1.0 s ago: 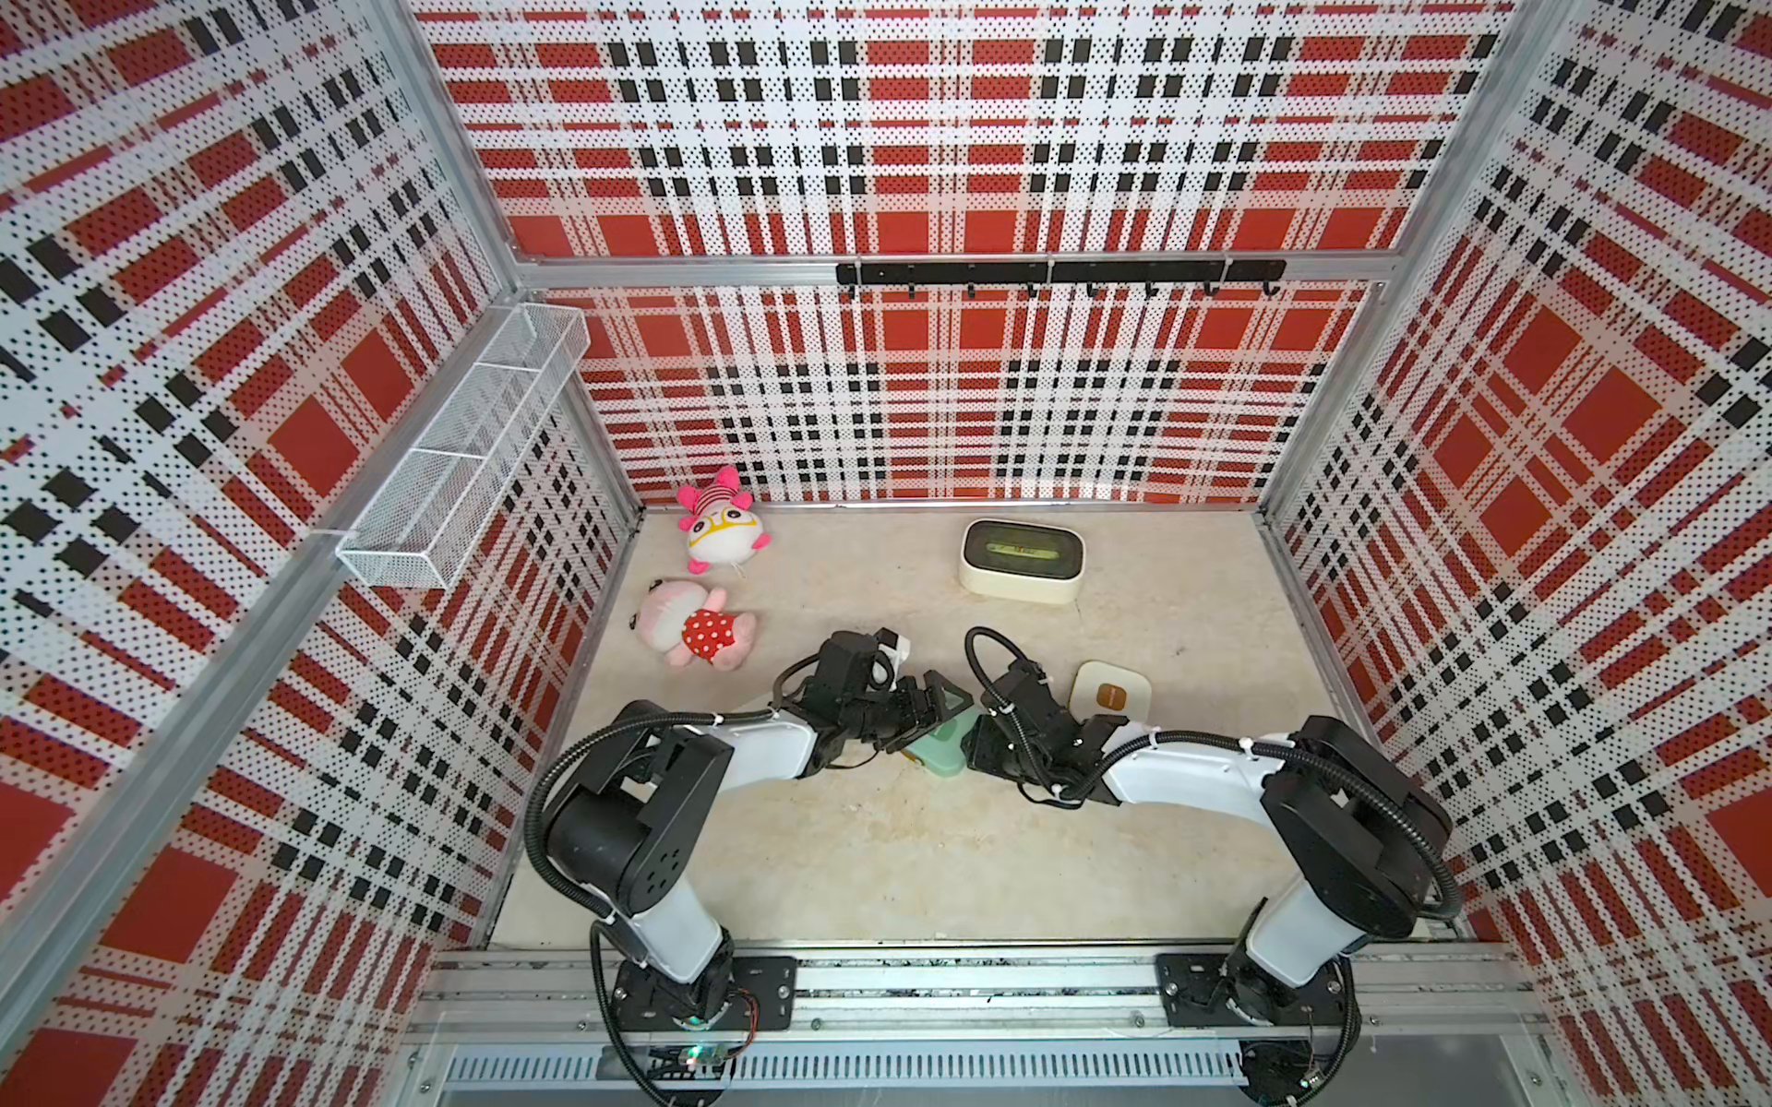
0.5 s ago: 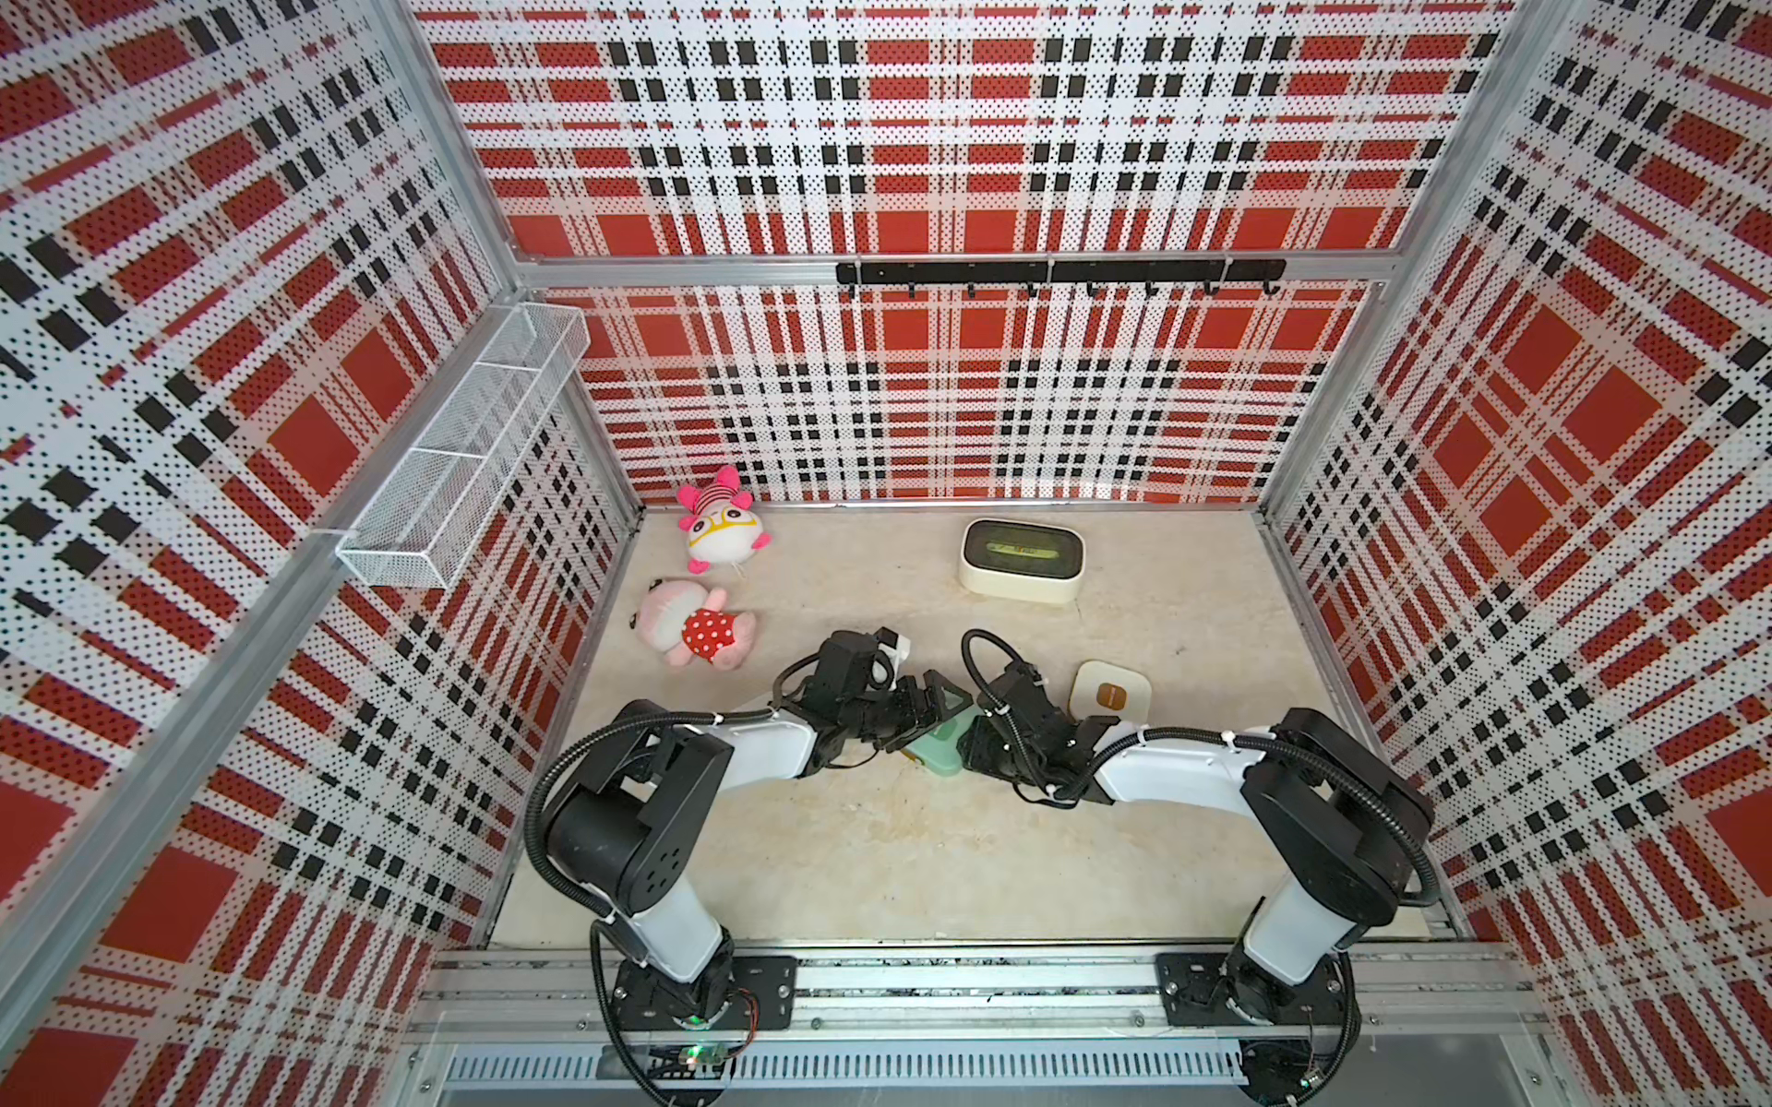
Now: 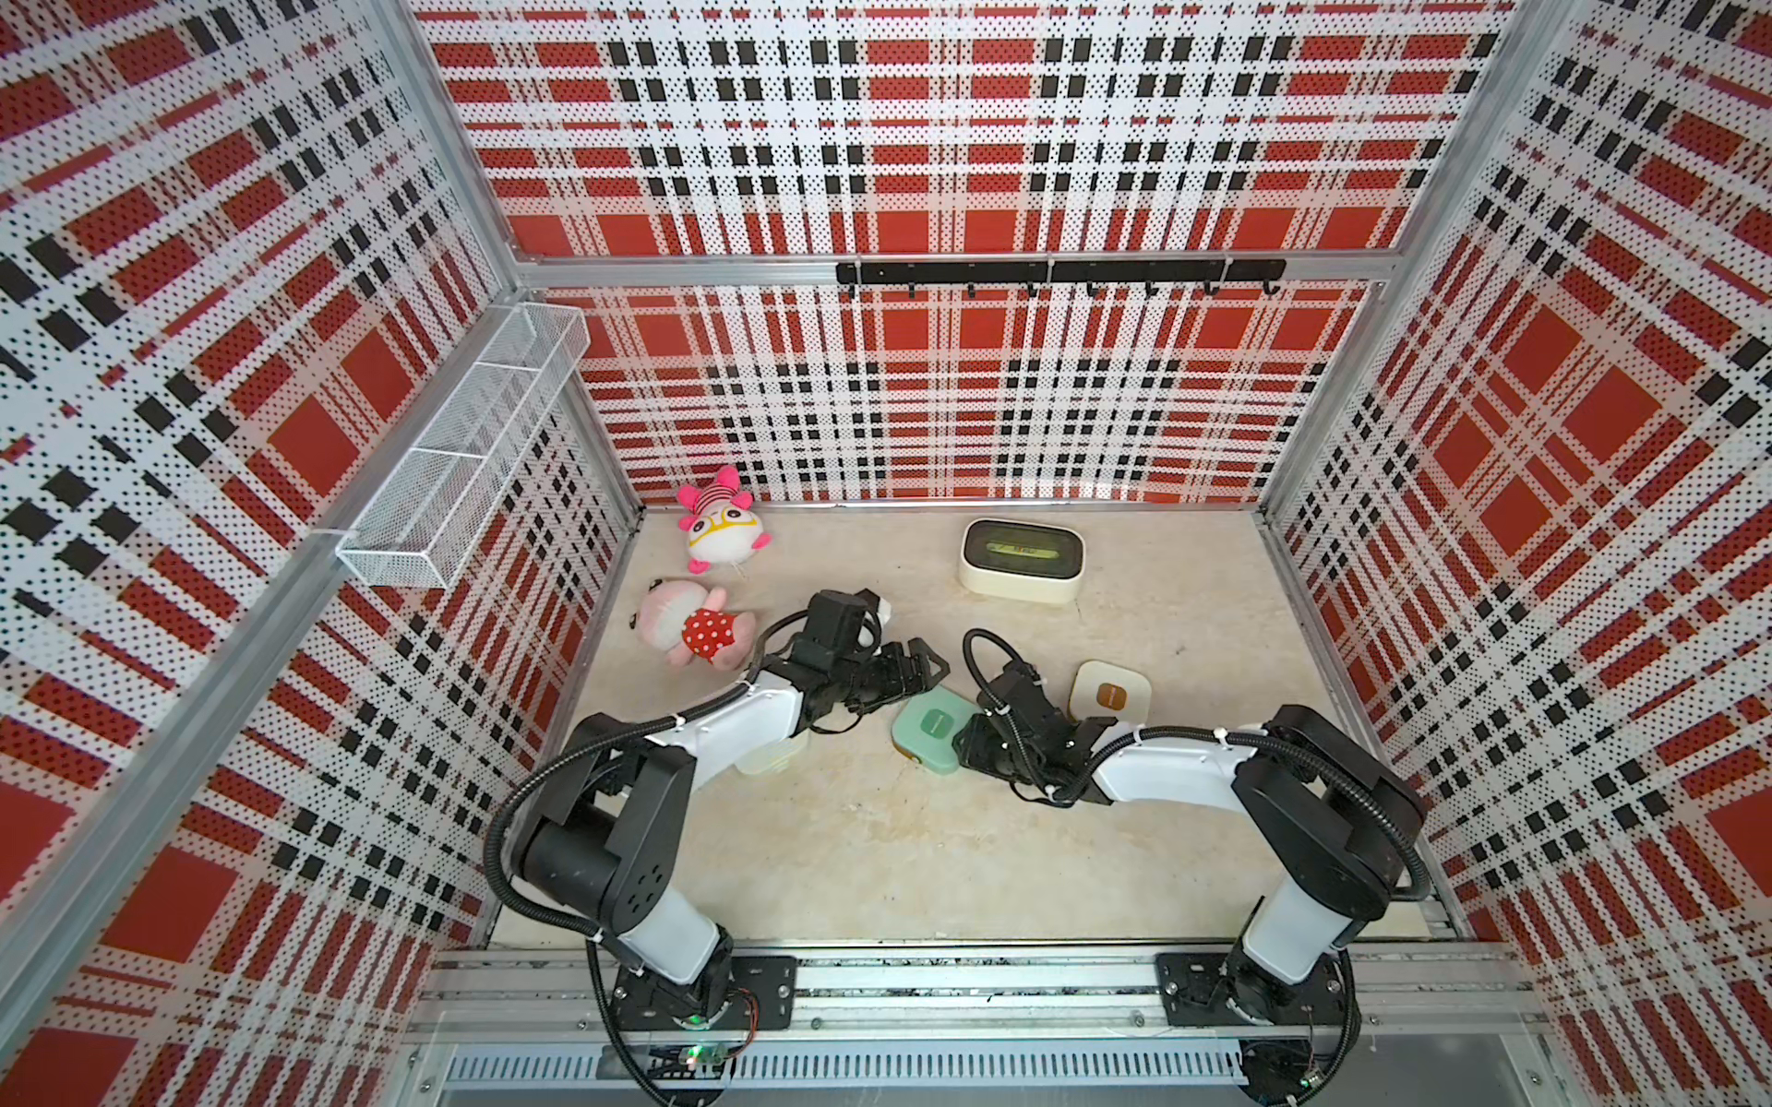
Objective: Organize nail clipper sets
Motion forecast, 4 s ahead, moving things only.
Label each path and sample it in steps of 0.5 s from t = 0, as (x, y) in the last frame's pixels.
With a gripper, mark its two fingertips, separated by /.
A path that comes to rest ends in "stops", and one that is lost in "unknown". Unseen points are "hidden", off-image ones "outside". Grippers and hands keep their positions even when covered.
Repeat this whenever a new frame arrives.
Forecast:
mint green nail clipper case: (936, 731) (937, 727) (939, 724) (949, 723) (972, 725) stops
robot's left gripper: (903, 688)/(949, 670) (898, 720)/(943, 712) (902, 720)/(942, 715) (914, 724)/(960, 715) (894, 611)/(949, 597) (710, 561)/(788, 550) (635, 702)/(704, 667) (644, 687)/(713, 656) (656, 656)/(725, 630)
robot's right gripper: (955, 742)/(974, 751) (953, 740)/(973, 749) (950, 735)/(968, 745) (960, 733)/(988, 747) (1006, 699)/(1067, 716) (1076, 599)/(1152, 607) (1182, 626)/(1257, 644) (1168, 663)/(1240, 673) (1167, 638)/(1236, 648)

